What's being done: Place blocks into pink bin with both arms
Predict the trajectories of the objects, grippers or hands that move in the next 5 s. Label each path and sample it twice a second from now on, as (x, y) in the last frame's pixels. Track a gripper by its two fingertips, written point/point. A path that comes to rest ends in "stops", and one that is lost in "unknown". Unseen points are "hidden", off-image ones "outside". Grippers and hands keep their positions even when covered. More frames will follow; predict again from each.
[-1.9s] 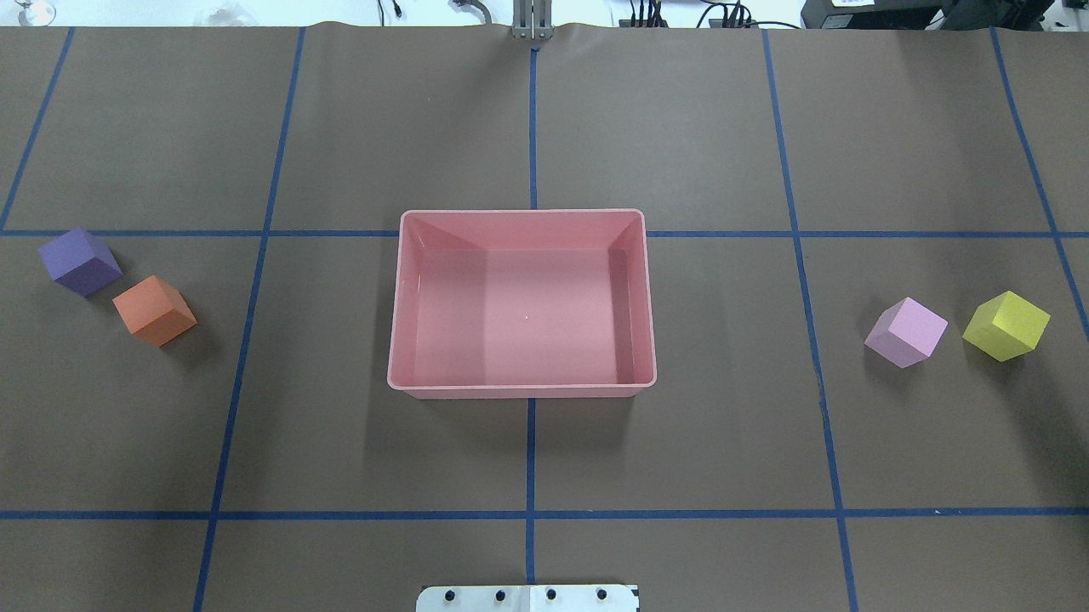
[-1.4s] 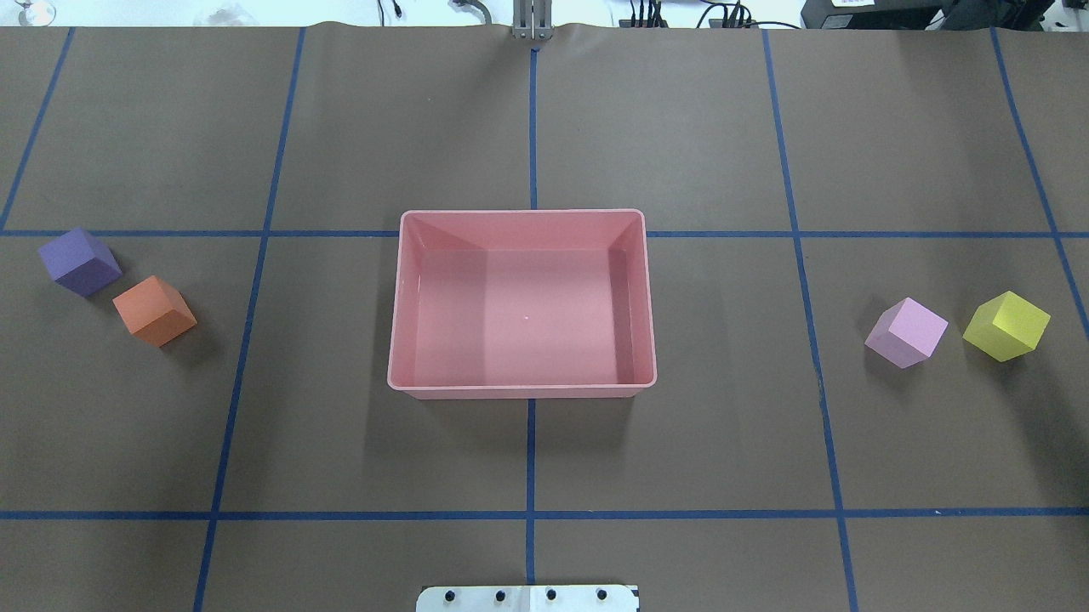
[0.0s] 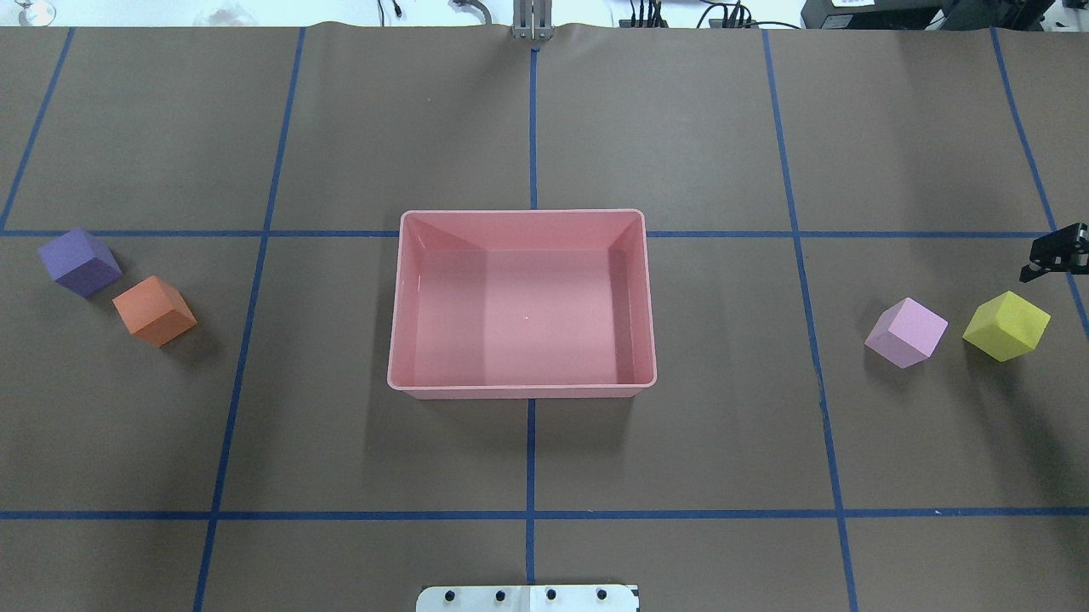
yellow block: (1006, 326) (1006, 326) (1006, 326) (1006, 326) (1006, 326) (991, 283) (967, 236) (779, 225) (605, 263) (558, 299) (555, 325)
robot's left gripper: outside outside outside outside outside outside outside outside outside outside (7, 269)/(77, 259)
robot's right gripper: (1026, 276)/outside (1011, 300)/(1077, 327) (1000, 310)/(1066, 337) (984, 306)/(1045, 337) (990, 311)/(1048, 342) (990, 308)/(1029, 330) (956, 223)/(993, 247) (760, 190)/(798, 212) (582, 247)/(622, 270) (536, 290)/(575, 309) (530, 295)/(583, 320)

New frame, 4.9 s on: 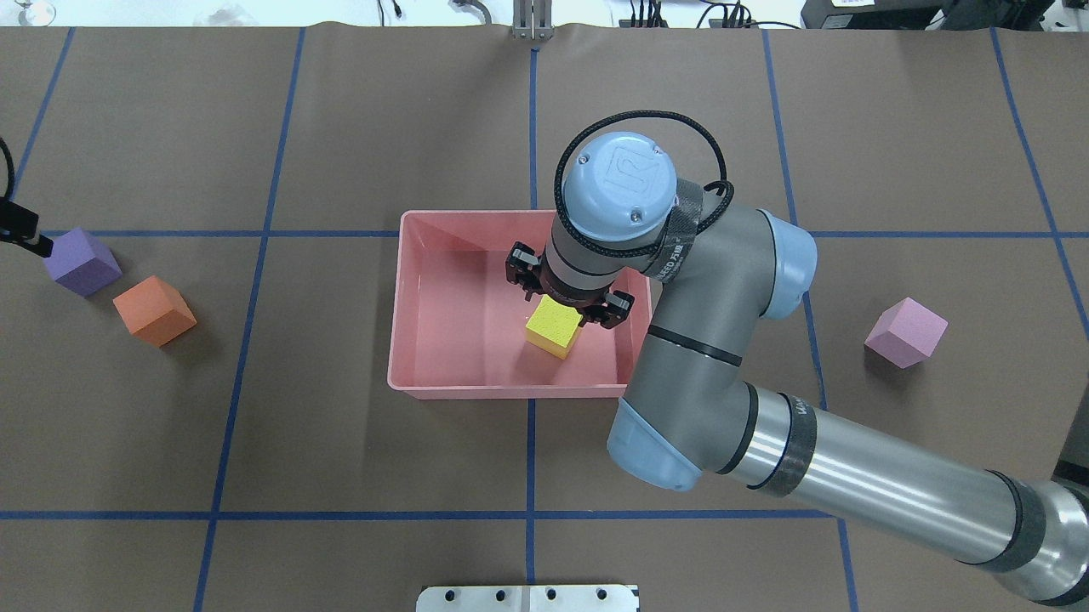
orange block: (155, 311) (155, 311) (155, 311) (155, 311) (155, 311) (160, 306) (216, 271) (345, 259) (435, 281) (466, 300) (475, 313)
robot's left gripper: outside/(46, 252) (65, 299)/(135, 282) (102, 315)/(171, 297) (114, 311)/(181, 293) (112, 315)/(178, 297) (133, 318)/(179, 304) (202, 272)/(245, 259) (333, 250)/(377, 234) (419, 289)/(460, 271) (450, 310)/(487, 294) (455, 317)/(492, 302)
robot's right gripper: (533, 297)/(579, 319) (532, 277)/(596, 308) (553, 268)/(617, 301) (562, 265)/(626, 298) (567, 262)/(631, 295) (580, 245)/(643, 280) (678, 221)/(743, 255) (795, 216)/(863, 240) (863, 237)/(932, 255) (882, 265)/(951, 283) (900, 288)/(967, 317)

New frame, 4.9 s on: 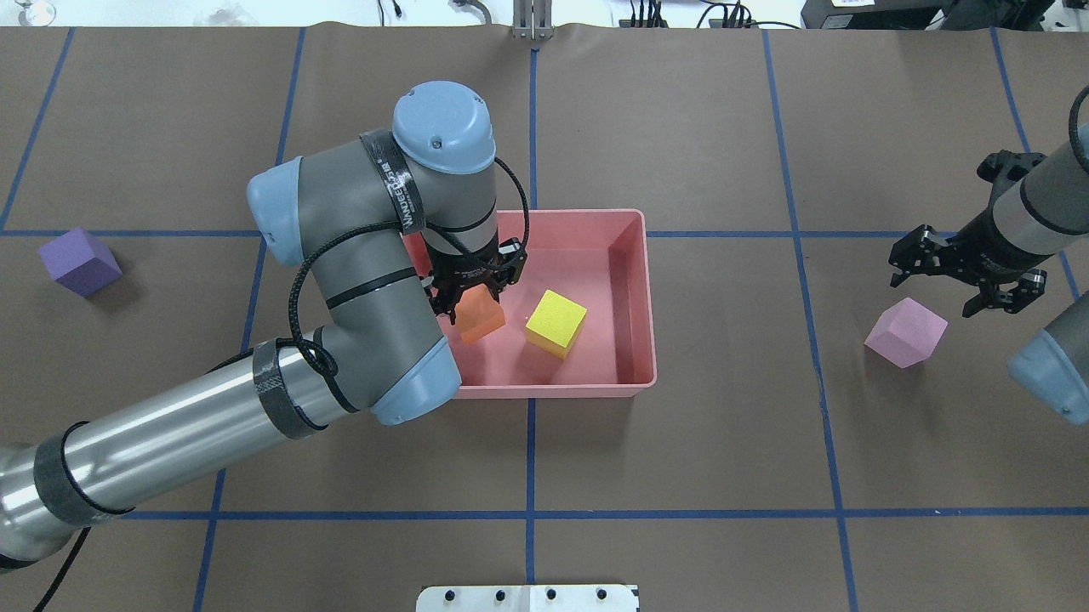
light pink block: (905, 332) (905, 332) (905, 332) (905, 331) (901, 316) (898, 308) (702, 221) (562, 277) (527, 326) (510, 358) (514, 360)
robot's left gripper: (455, 317)/(492, 302) (446, 316)/(506, 292) (447, 314)/(510, 289) (449, 314)/(512, 288) (448, 310)/(512, 284) (390, 292)/(459, 273) (270, 261)/(344, 250) (153, 220)/(228, 212) (68, 201)/(145, 194) (37, 212)/(111, 197) (12, 241)/(82, 219)
robot's right gripper: (895, 283)/(963, 310) (895, 301)/(962, 330) (887, 310)/(950, 337) (885, 313)/(946, 343) (883, 320)/(923, 343) (856, 240)/(895, 266) (683, 206)/(725, 234) (519, 282)/(557, 310) (484, 334)/(520, 360) (482, 343)/(531, 378) (517, 305)/(575, 350)

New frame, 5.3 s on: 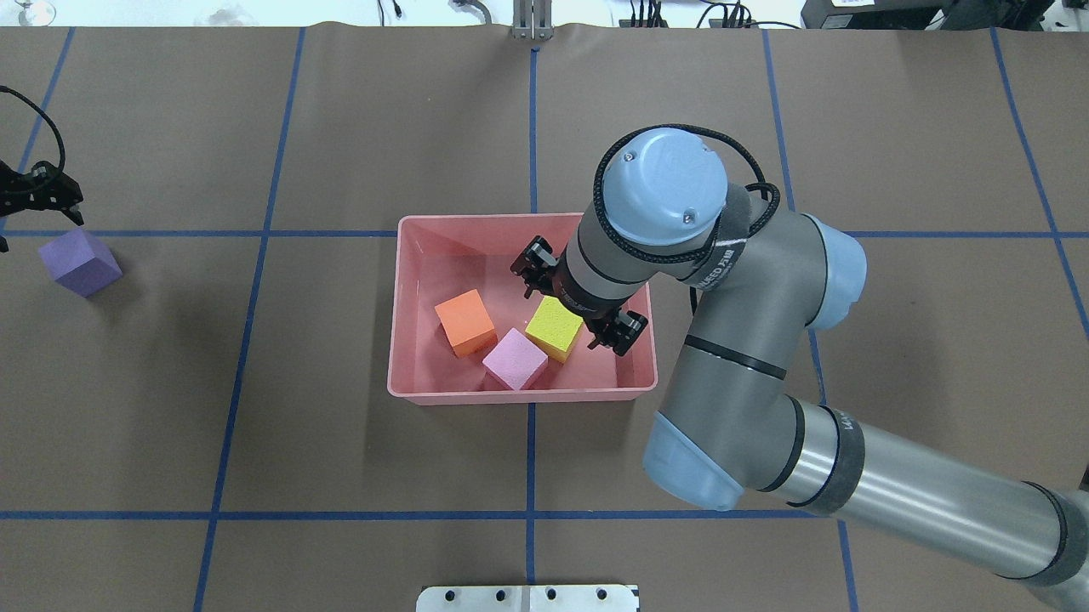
purple block: (80, 262) (80, 262) (84, 261) (120, 239) (290, 216) (463, 246) (516, 269) (524, 270) (531, 278) stops
robot's left gripper: (9, 248)/(78, 222) (37, 265)/(103, 239) (48, 276)/(111, 253) (98, 256)/(139, 239) (262, 209)/(301, 182) (476, 272)/(513, 244) (514, 285)/(549, 261) (497, 277)/(537, 251) (452, 262)/(513, 228) (234, 263)/(307, 249) outside
robot's right gripper: (541, 293)/(599, 338) (558, 288)/(615, 334) (567, 284)/(624, 331) (637, 243)/(693, 295) (745, 232)/(808, 272) (777, 236)/(841, 271) (782, 238)/(845, 272) (782, 237)/(845, 272) (804, 227)/(867, 263) (924, 212)/(997, 239) outside

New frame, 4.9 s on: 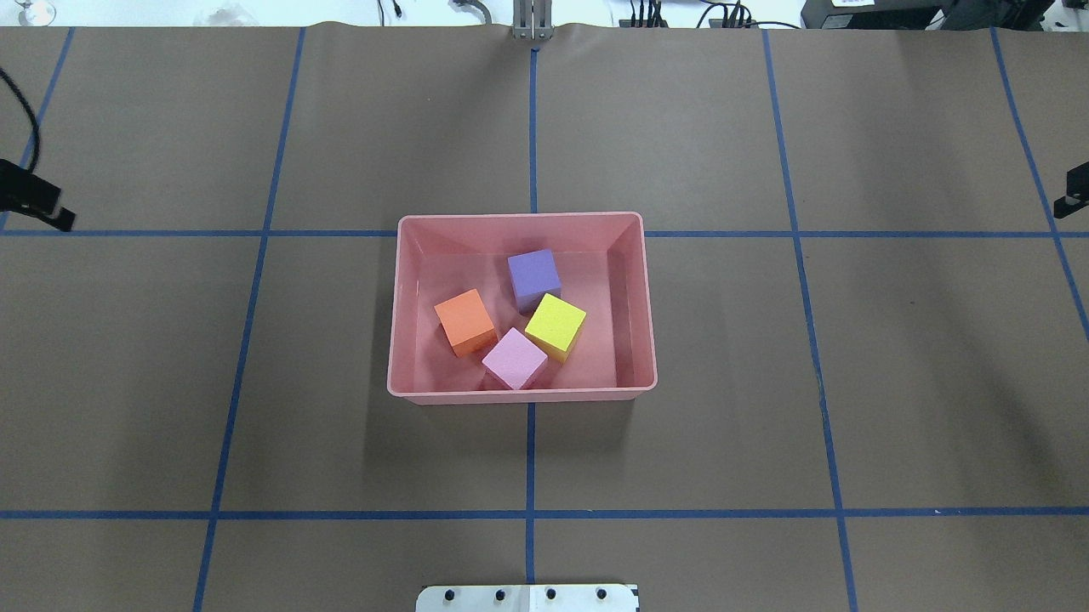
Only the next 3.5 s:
robot's left gripper: outside/(70, 225) outside outside outside outside stops
robot's right gripper: (1057, 213)/outside outside outside outside stops

